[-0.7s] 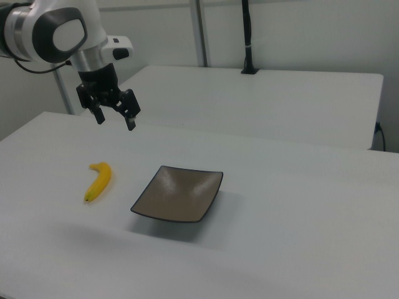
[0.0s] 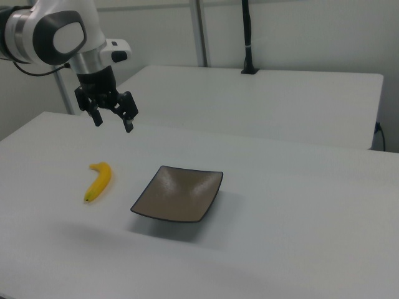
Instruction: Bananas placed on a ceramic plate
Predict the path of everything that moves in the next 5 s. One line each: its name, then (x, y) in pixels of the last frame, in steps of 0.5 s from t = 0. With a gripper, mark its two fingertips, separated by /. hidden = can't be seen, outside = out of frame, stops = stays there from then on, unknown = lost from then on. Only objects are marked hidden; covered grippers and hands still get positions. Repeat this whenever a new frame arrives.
yellow banana: (100, 181) (100, 181) (100, 181) (100, 181) (100, 181) (100, 181) (100, 180) (100, 178) (101, 176) (103, 168) (109, 148)
gripper: (130, 131)/(102, 126) (121, 134)/(93, 130) (112, 140)/(86, 135) (113, 155)/(89, 150) (114, 170)/(90, 167) (114, 178)/(90, 177) (113, 180)/(91, 180) (112, 183)/(94, 183) (108, 185)/(99, 186) (108, 171)/(99, 172) (106, 139)/(96, 139)

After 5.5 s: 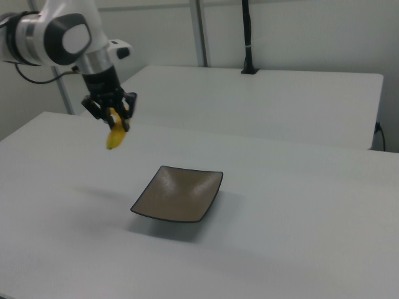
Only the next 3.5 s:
yellow banana: (116, 126) (154, 151) (172, 168) (182, 182) (189, 190) stops
gripper: (126, 130)/(115, 131) (167, 155)/(155, 156) (185, 180)/(174, 181) (188, 195)/(177, 196) (206, 181)/(175, 182) (180, 144)/(149, 141) (132, 123)/(105, 119) unknown

